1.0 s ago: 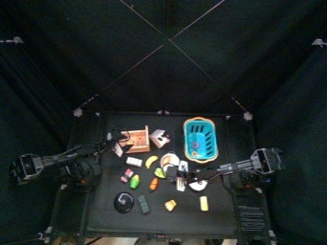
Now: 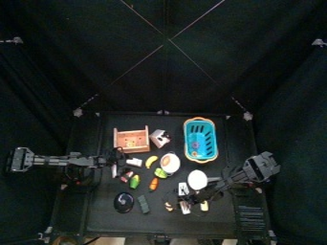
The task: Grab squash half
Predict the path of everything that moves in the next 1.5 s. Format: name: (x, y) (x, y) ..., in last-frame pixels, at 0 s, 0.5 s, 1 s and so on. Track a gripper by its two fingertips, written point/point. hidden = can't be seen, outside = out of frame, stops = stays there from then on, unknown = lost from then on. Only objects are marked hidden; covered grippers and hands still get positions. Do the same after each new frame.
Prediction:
robot's right gripper: (174, 206)/(172, 194) (171, 213)/(169, 201) (171, 213)/(169, 202) (171, 211)/(169, 202)

